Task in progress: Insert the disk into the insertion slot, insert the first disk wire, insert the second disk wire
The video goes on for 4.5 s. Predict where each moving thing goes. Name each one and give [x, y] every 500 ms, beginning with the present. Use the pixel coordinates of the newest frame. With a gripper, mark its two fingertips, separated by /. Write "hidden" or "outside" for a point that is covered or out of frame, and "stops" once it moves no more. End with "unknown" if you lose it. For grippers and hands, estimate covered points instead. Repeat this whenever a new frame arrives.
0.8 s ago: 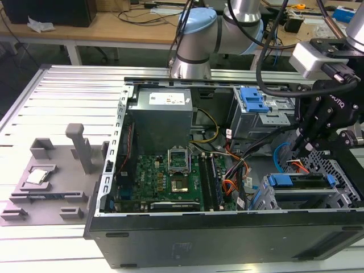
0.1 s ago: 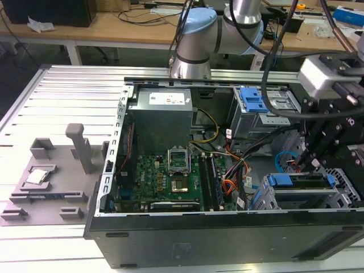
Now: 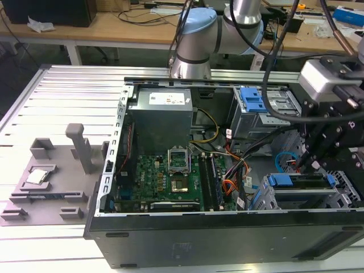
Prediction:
gripper: [302, 167]/[304, 170] [301, 171]/[303, 174] [300, 169]/[302, 173] [300, 170]/[302, 173] [300, 171]/[302, 174] [300, 172]/[302, 176] [300, 175]/[302, 178] [299, 175]/[301, 178] [298, 173]/[302, 180] [303, 167]/[307, 174]

